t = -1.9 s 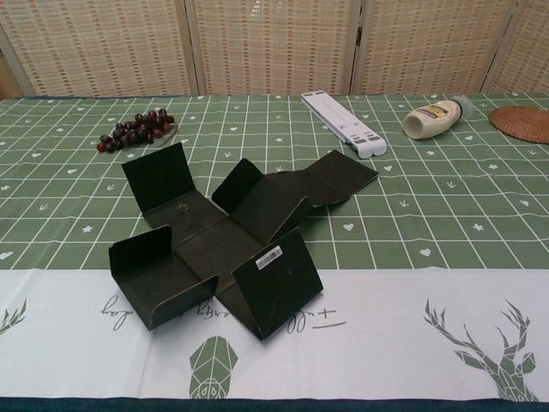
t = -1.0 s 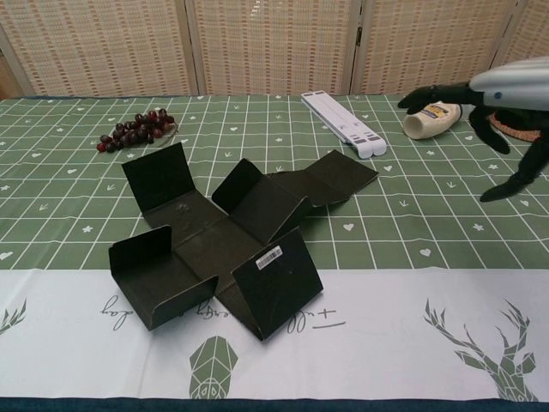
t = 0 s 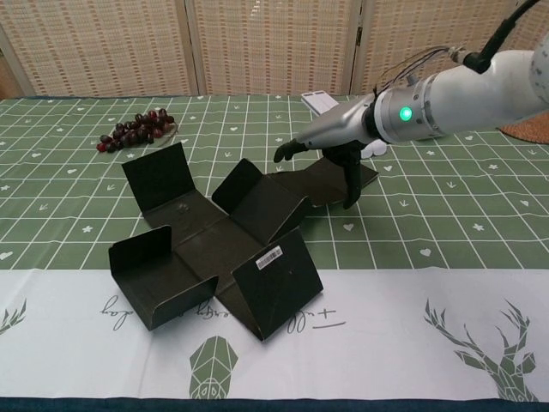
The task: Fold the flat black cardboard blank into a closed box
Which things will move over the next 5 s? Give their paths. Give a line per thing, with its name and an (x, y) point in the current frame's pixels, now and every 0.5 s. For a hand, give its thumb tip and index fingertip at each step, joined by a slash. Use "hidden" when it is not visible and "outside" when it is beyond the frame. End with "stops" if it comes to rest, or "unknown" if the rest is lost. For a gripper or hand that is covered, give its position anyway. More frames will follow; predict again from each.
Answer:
black cardboard box blank: (233, 237) (233, 237) (235, 234) (253, 216) (269, 216) (269, 217) (265, 220) (261, 221) (265, 221) (276, 221) (281, 228)
left robot hand: outside outside outside (0, 176)/(17, 82) (75, 210)/(118, 118) (111, 221)/(154, 139) (129, 230)/(174, 147) (144, 239)/(190, 155) (181, 239)/(223, 136) (215, 238)/(243, 135) (224, 245)/(242, 147)
right robot hand: (345, 207)/(275, 161) (332, 210)/(266, 167) (330, 214)/(275, 173) (342, 209)/(302, 161) (356, 225)/(323, 171) (353, 227)/(322, 173) (351, 229)/(319, 174) (347, 228)/(316, 173) (341, 226)/(306, 169) (342, 210)/(290, 159) (345, 212)/(281, 167)

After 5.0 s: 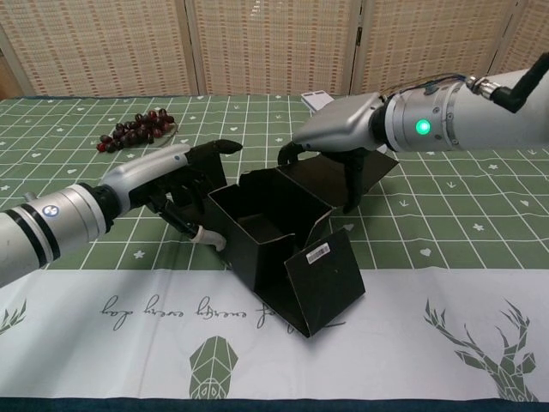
black cardboard box blank: (281, 228) (281, 235) (278, 239) (273, 240) (265, 242) (261, 242) (247, 228) (209, 181) (177, 140) (165, 114) (166, 114)
left robot hand: (224, 245)/(242, 147) (226, 252)/(244, 155) (227, 261)/(244, 171) (230, 270)/(244, 184) (234, 277)/(246, 198) (239, 277)/(249, 204) (228, 265)/(234, 195) (189, 216)/(195, 158) (162, 154)/(166, 116) (149, 116)/(153, 91) (147, 130)/(155, 93)
right robot hand: (345, 212)/(281, 167) (343, 210)/(274, 168) (338, 208)/(264, 170) (334, 204)/(255, 171) (323, 200)/(239, 171) (315, 198)/(215, 167) (311, 186)/(213, 134) (323, 144)/(243, 57) (350, 146)/(289, 37) (326, 142)/(267, 12) (295, 130)/(248, 1)

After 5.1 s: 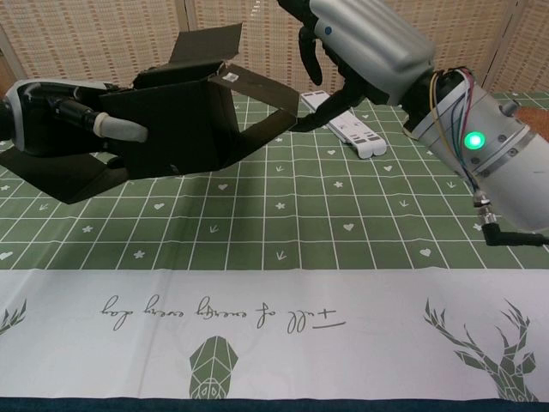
black cardboard box blank: (166, 116) (170, 140) (184, 170) (195, 209) (198, 211) (204, 215) (209, 223) (214, 222) stops
left robot hand: (147, 135)/(156, 94) (158, 171)/(167, 114) (173, 218)/(188, 148) (187, 266)/(205, 190) (186, 276)/(207, 194) (187, 276)/(208, 191) (188, 278)/(209, 193) (189, 279)/(211, 194) (192, 278)/(213, 193) (195, 276)/(214, 195) (197, 275)/(214, 198)
right robot hand: (289, 128)/(244, 0) (268, 150)/(207, 23) (257, 194)/(182, 87) (258, 239)/(177, 154) (256, 243)/(174, 167) (264, 243)/(184, 171) (272, 249)/(190, 184) (274, 257)/(209, 204) (276, 259)/(213, 210) (277, 261)/(214, 213) (280, 263)/(229, 234)

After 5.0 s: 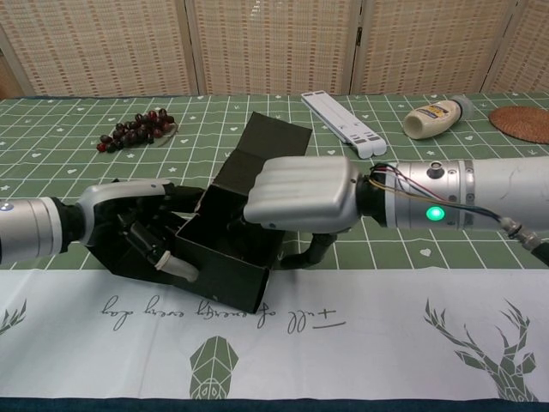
black cardboard box blank: (218, 223) (219, 224) (223, 226) (223, 223) (214, 214) (220, 207) (224, 214) (223, 215) (197, 215) stops
left robot hand: (197, 276)/(214, 198) (197, 279)/(215, 201) (198, 278)/(216, 202) (201, 273)/(217, 199) (199, 267)/(210, 190) (187, 246)/(197, 162) (156, 222)/(174, 133) (135, 198)/(154, 103) (121, 197)/(140, 102) (115, 198)/(137, 102) (108, 200)/(132, 101)
right robot hand: (280, 263)/(231, 236) (277, 263)/(242, 249) (282, 266)/(252, 254) (283, 256)/(249, 242) (278, 217)/(198, 194) (309, 195)/(236, 156) (359, 198)/(293, 144) (351, 221)/(297, 174) (285, 197)/(242, 146) (298, 235)/(262, 152) (285, 252)/(269, 172)

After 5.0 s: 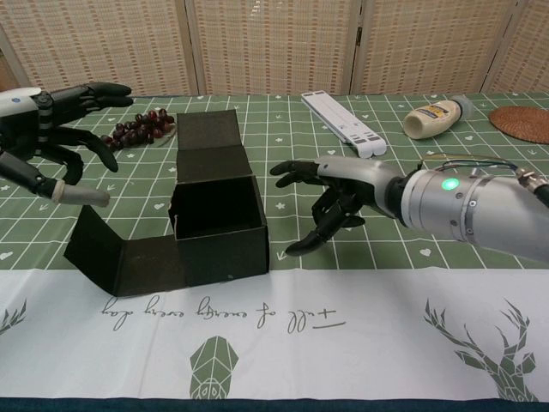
black cardboard box blank: (194, 215) (191, 214) (179, 207) (184, 184) (213, 102) (216, 82) (220, 87) (225, 94) (221, 102) (217, 107) (217, 118)
left robot hand: (109, 200)/(133, 101) (100, 194)/(122, 97) (80, 181)/(99, 86) (45, 137)/(45, 38) (10, 130)/(7, 17) (63, 118)/(37, 4) (114, 111)/(76, 0) (129, 98)/(91, 1) (121, 127)/(96, 10) (125, 126)/(102, 5) (126, 105)/(104, 0)
right robot hand: (287, 251)/(270, 172) (256, 257)/(246, 180) (225, 250)/(230, 173) (232, 214)/(240, 146) (265, 134)/(284, 87) (268, 117)/(294, 82) (263, 124)/(289, 89) (257, 136)/(286, 97) (261, 139)/(286, 100) (257, 147)/(282, 103) (253, 160)/(275, 109)

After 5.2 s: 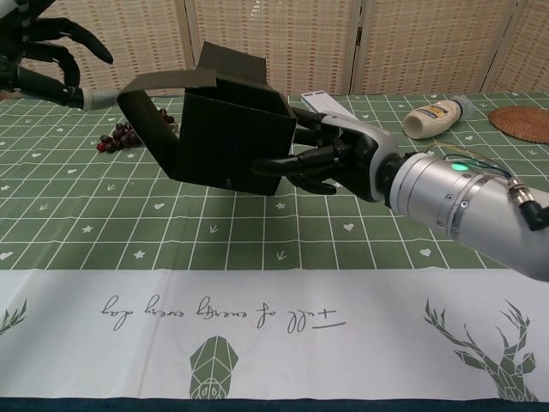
black cardboard box blank: (219, 124) (215, 136) (219, 143) (220, 152) (222, 166) (232, 190) (241, 200) (249, 202) (256, 202) stops
left robot hand: (124, 96)/(103, 0) (150, 119)/(137, 0) (159, 136)/(175, 57) (168, 162)/(195, 85) (171, 190)/(202, 114) (185, 217)/(220, 148) (186, 228)/(223, 151) (195, 235)/(231, 165) (214, 233)/(240, 182) (217, 233)/(236, 195) (214, 239)/(235, 204)
right robot hand: (252, 166)/(273, 112) (244, 178)/(264, 118) (249, 181)/(260, 119) (249, 183)/(254, 121) (254, 199)/(254, 134) (264, 225)/(261, 157) (277, 244)/(274, 172) (284, 254)/(284, 178) (284, 258)/(285, 180) stops

